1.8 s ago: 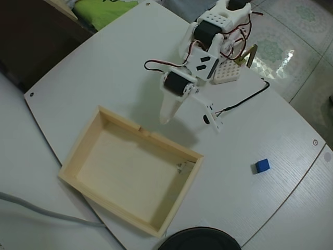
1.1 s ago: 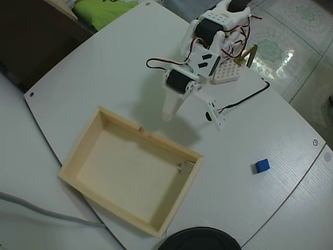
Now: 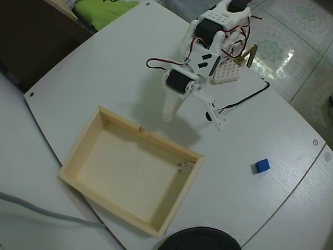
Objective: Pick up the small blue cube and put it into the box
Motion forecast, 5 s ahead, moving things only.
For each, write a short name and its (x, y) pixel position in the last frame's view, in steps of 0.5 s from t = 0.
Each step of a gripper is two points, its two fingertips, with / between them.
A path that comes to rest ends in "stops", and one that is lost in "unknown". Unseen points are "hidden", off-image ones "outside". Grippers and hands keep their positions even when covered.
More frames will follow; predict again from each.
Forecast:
white robot gripper: (165, 121)/(168, 121) (165, 121)/(168, 121) (165, 121)/(168, 121) (169, 121)/(172, 121) (160, 89)/(165, 90) (168, 78)/(172, 79) (220, 114)/(216, 106) (267, 150)/(256, 132) (266, 163)/(253, 147) (272, 178)/(255, 155) (273, 183)/(254, 156)

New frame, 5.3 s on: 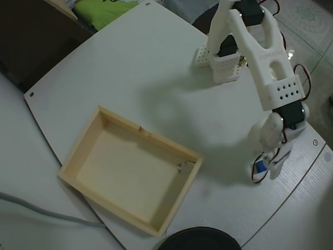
small blue cube: (262, 166) (262, 166) (254, 155) (255, 163) (252, 173) hidden (143, 169) (144, 174) (145, 178) stops
white robot gripper: (273, 179)/(253, 154) (267, 173)/(251, 151) (260, 161)/(251, 151) (260, 171)/(251, 158) (214, 186)/(212, 176) (144, 184)/(154, 183) (133, 171)/(146, 169) (120, 177)/(143, 165) (115, 167)/(142, 153) (123, 133)/(143, 126) (132, 99)/(143, 100)

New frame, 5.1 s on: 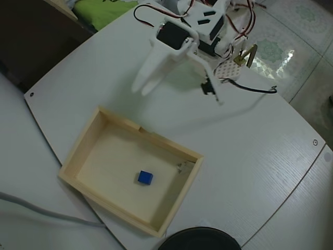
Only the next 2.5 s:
white robot gripper: (134, 92)/(144, 95) (136, 101)/(146, 102) (143, 115)/(151, 113) (152, 111)/(156, 112) stops

